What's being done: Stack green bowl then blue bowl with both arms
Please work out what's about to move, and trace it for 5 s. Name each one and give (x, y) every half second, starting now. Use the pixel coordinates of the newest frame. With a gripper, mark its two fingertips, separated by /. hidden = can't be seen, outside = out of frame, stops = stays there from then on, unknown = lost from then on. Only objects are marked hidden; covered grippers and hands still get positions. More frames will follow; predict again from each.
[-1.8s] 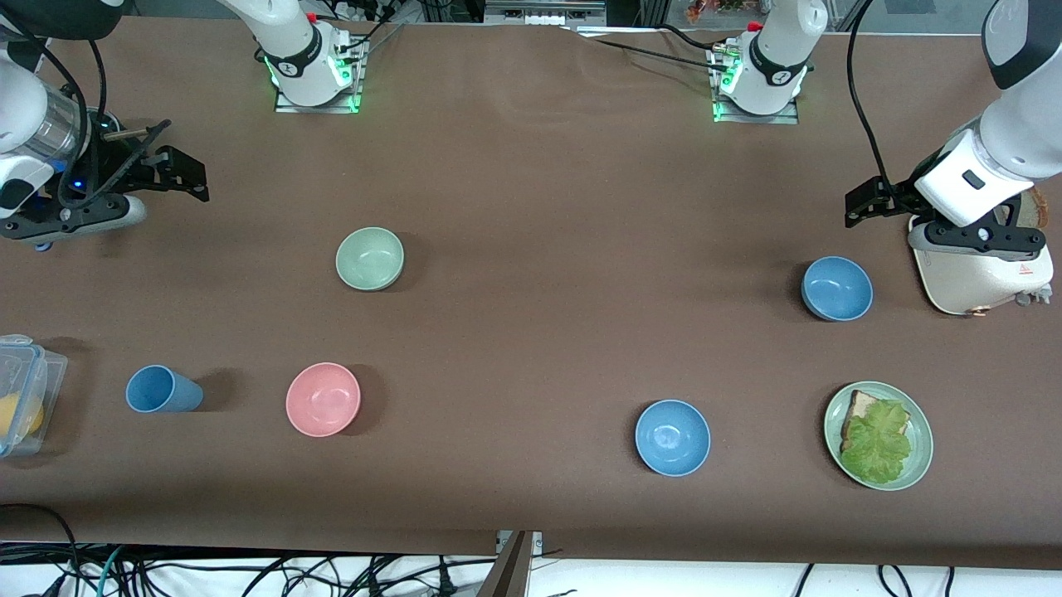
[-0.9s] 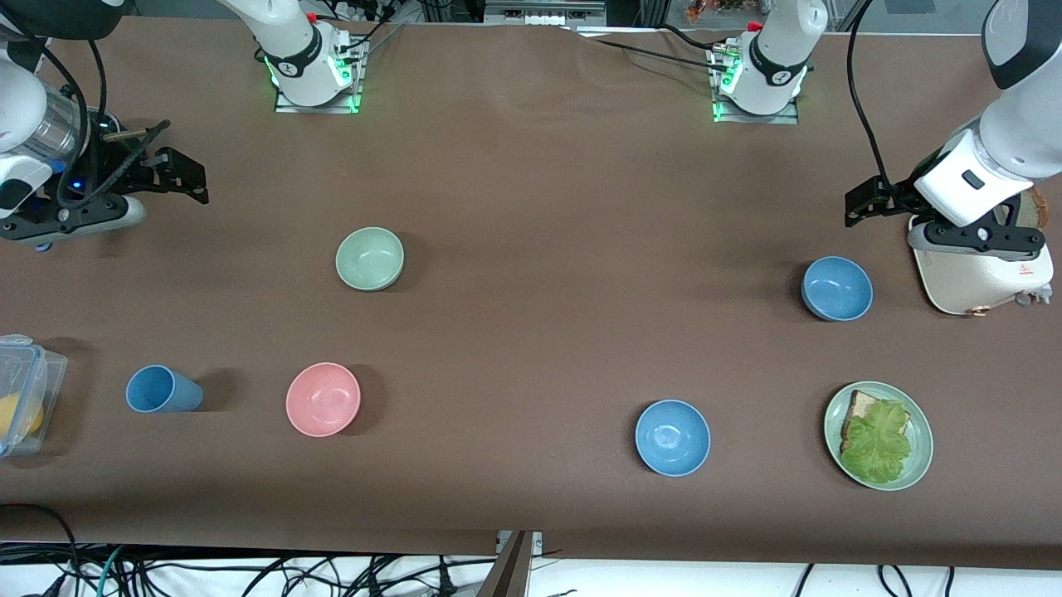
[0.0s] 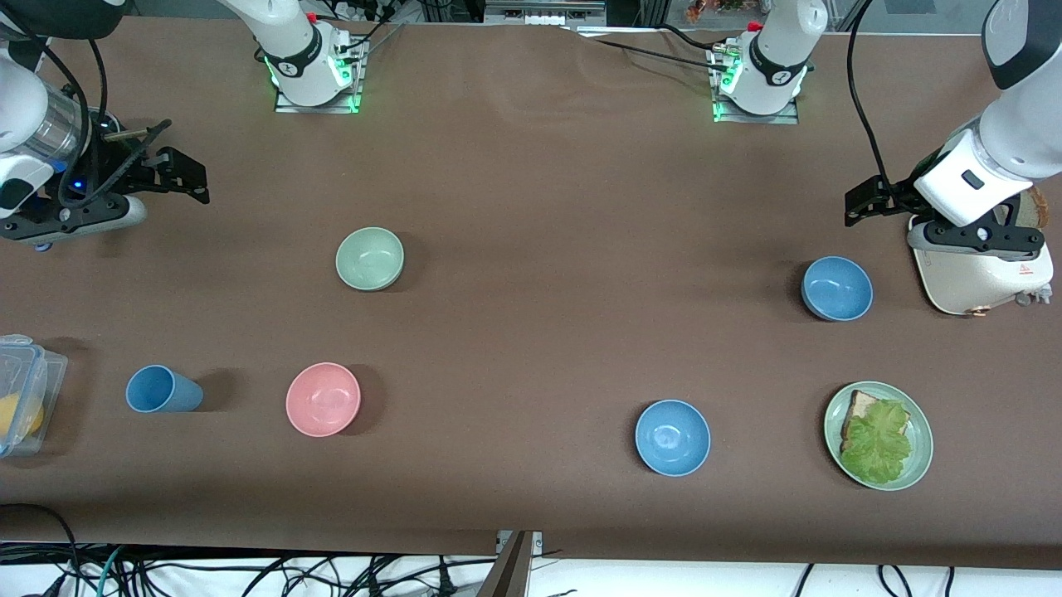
robot's right gripper: (141, 212)/(205, 199) (141, 213)/(205, 199) (141, 213)/(205, 199) (141, 213)/(205, 199) (147, 218)/(210, 204) (170, 235)/(229, 222) (192, 246)/(247, 236) (252, 250)/(302, 246) (314, 263)/(358, 261) (323, 263)/(365, 262) (337, 264)/(362, 263)

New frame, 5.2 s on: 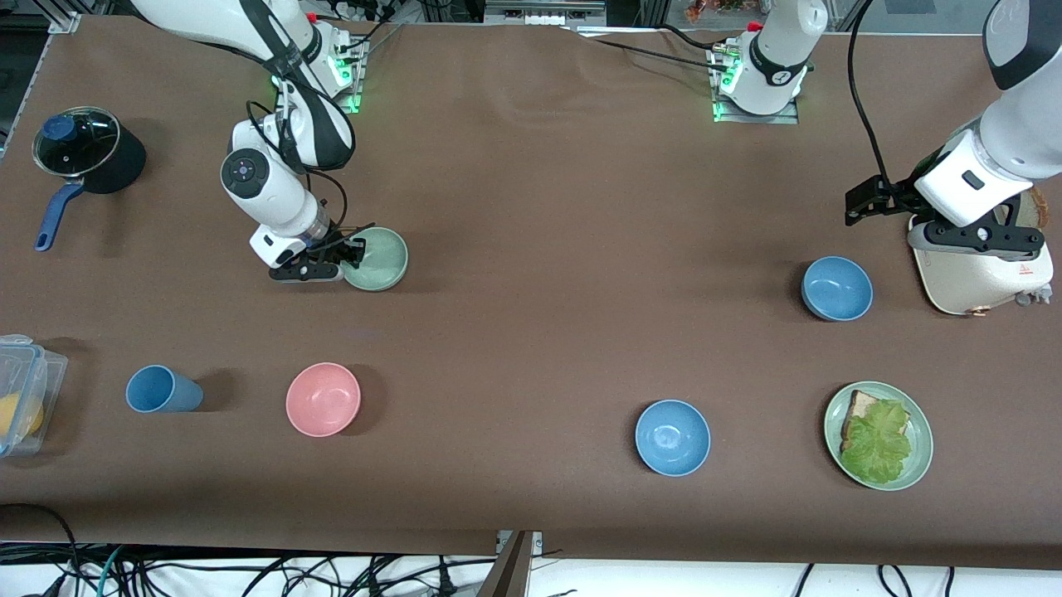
green bowl: (373, 259) (383, 268) (467, 288) (541, 307) (550, 310) stops
robot's right gripper: (343, 265)/(358, 264) (354, 272)/(356, 272) (433, 288)/(436, 289) (513, 306)/(514, 306) (518, 309)/(523, 309) (485, 319)/(522, 323) (342, 318)/(395, 324) (237, 246)/(295, 250) (181, 220)/(238, 222) (169, 222)/(229, 222) (161, 223)/(223, 222)

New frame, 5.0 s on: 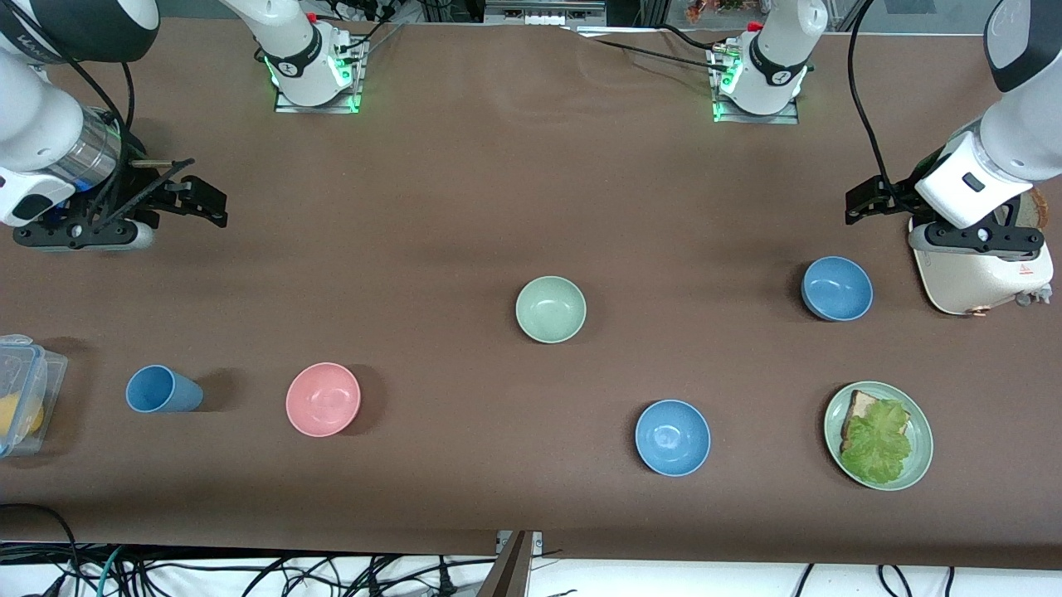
blue bowl: (836, 289) (836, 289) (836, 289) (836, 289) (836, 289) (836, 289) (831, 286) (831, 282) (721, 274) (599, 289) (553, 303)
robot's left gripper: (850, 218)/(912, 221) (850, 218)/(912, 222) (850, 218)/(912, 222) (860, 246)/(916, 249) (875, 289)/(921, 297) (842, 288)/(883, 303) (852, 297)/(863, 302) (863, 300)/(865, 302) (763, 292)/(766, 293) (604, 282)/(607, 283) (583, 309)/(585, 310)

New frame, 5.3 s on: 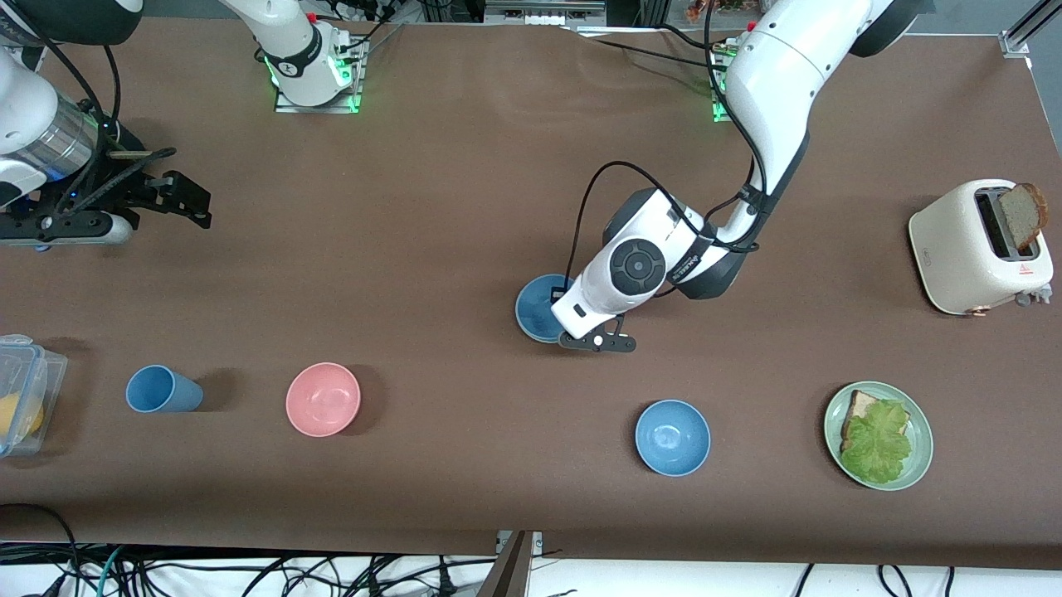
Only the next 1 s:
robot's left gripper: (570, 304)/(589, 306) (619, 297)/(671, 297) (771, 271)/(832, 267)

